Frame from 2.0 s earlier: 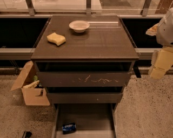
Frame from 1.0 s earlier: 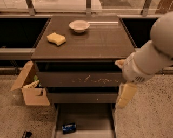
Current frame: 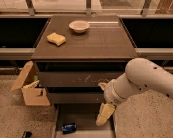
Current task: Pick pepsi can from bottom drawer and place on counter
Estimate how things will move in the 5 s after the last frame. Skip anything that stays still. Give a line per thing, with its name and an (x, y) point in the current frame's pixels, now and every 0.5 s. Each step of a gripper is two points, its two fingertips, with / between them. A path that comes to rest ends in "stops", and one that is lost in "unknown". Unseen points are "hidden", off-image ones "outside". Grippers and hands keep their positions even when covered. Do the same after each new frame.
robot gripper: (99, 84)/(98, 124) (92, 92)/(92, 129) (88, 97)/(88, 132) (85, 103)/(84, 134) (81, 106)/(81, 136) (78, 110)/(79, 137) (76, 112)/(77, 137) (74, 113)/(75, 137) (72, 114)/(72, 137) (70, 117)/(70, 137) (69, 119)/(69, 137)

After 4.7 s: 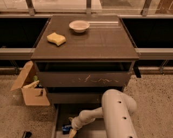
blue pepsi can: (69, 128) (69, 128) (69, 128) (72, 126) (78, 123) (84, 119) (88, 115) (92, 111) (98, 105) (103, 94) (108, 82)
robot gripper: (69, 118)/(69, 137) (69, 120)/(69, 136) (69, 121)/(69, 134) (71, 121)/(71, 131) (77, 118)/(77, 127) (83, 114)/(84, 124) (87, 110)/(88, 121) (90, 105)/(92, 118) (96, 98)/(98, 112) (100, 87)/(103, 101) (105, 75)/(107, 89)

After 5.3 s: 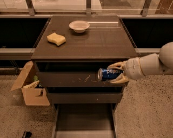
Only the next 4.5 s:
blue pepsi can: (111, 74) (111, 64) (110, 62) (109, 58) (108, 52) (106, 46) (105, 42) (104, 41) stops
robot gripper: (108, 68)/(110, 82) (108, 57)/(110, 71) (108, 55)/(109, 69) (107, 50)/(108, 65) (106, 45)/(107, 58) (105, 39)/(105, 52) (104, 35)/(104, 48) (103, 34)/(103, 46) (104, 33)/(103, 44) (111, 23)/(110, 50)

